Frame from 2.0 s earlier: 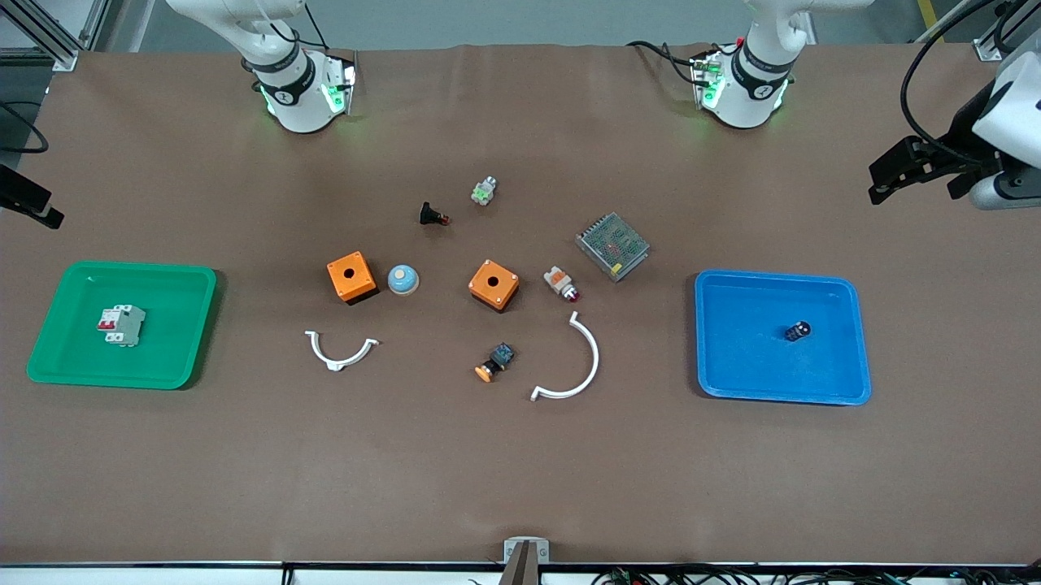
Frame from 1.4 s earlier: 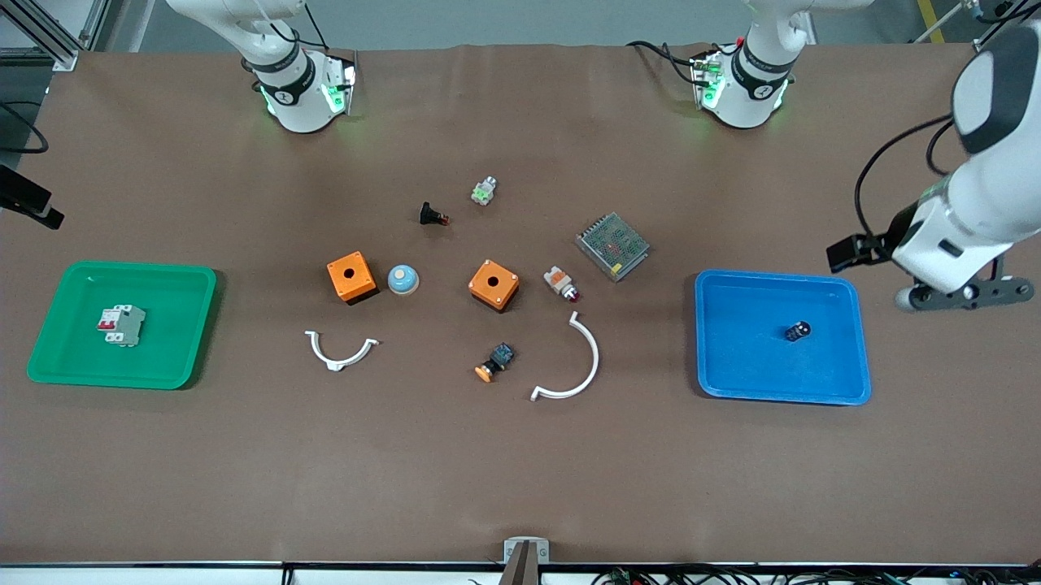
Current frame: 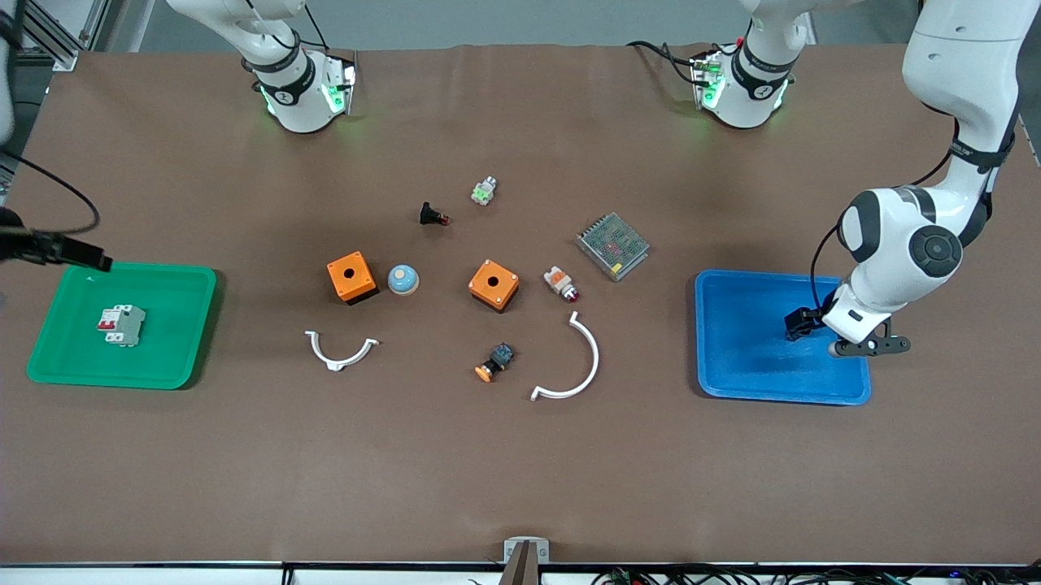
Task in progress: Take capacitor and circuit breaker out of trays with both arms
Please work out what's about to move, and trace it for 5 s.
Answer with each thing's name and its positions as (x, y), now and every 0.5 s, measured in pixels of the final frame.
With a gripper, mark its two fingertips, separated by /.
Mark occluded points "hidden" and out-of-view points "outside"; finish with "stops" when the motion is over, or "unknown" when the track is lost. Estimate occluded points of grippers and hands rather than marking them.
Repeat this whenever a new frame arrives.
small black capacitor: (797, 332) (797, 332) (797, 332) (796, 330) (766, 305) hidden hidden hidden hidden hidden (548, 346)
white and red circuit breaker: (122, 325) (122, 325) (122, 325) (122, 325) (122, 325) (122, 325) (122, 325) (122, 325) (126, 327) (135, 317) (212, 317)
robot's left gripper: (793, 332)/(836, 329) (791, 333)/(825, 331) (796, 334)/(813, 333) (796, 336)/(812, 336) (756, 312)/(774, 312) (648, 286)/(665, 283) (583, 292)/(600, 289) (550, 343)/(566, 340) (539, 349)/(555, 346) (543, 366)/(581, 358) (621, 365)/(675, 362)
robot's right gripper: (48, 258)/(107, 265) (58, 277)/(118, 283) (5, 277)/(66, 284) (50, 315)/(96, 317) (64, 327)/(107, 327) (87, 319)/(122, 320) (95, 319)/(124, 320) (103, 320)/(119, 321) (105, 324)/(122, 324) (110, 313)/(128, 312) (186, 314)/(206, 317)

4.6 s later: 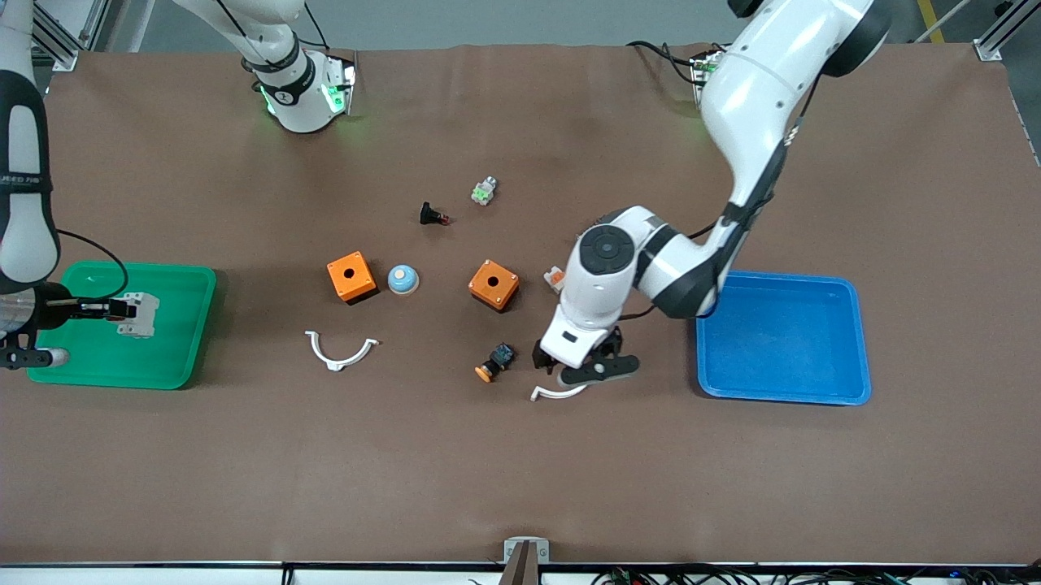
white and red circuit breaker: (137, 314) (229, 318) (323, 318) (379, 326) (408, 327) (420, 322) (432, 317) stops
robot's left gripper: (551, 370)/(595, 362) (639, 364)/(695, 361) (751, 348)/(813, 343) (860, 273)/(931, 268) (897, 206)/(970, 202) (891, 197)/(964, 192) (880, 201)/(952, 198) (871, 200)/(942, 199) (859, 200)/(928, 196) stops
robot's right gripper: (115, 311)/(134, 311) (209, 314)/(228, 317) (308, 314)/(326, 318) (373, 323)/(390, 328) (406, 318)/(424, 322) (417, 312)/(434, 316) (406, 305)/(437, 312) (346, 261)/(394, 271) (222, 199)/(276, 207) (110, 202)/(163, 210) (56, 202)/(115, 208)

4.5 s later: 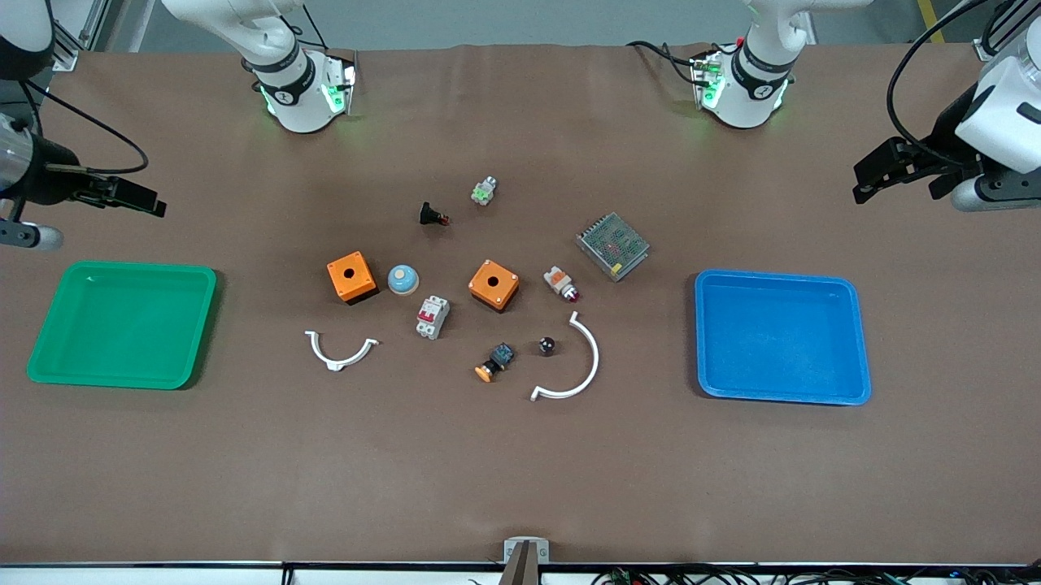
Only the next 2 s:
robot's right gripper: (108, 202)/(162, 210) (55, 201)/(114, 207) (30, 202)/(91, 209) outside/(49, 219) outside/(53, 223)

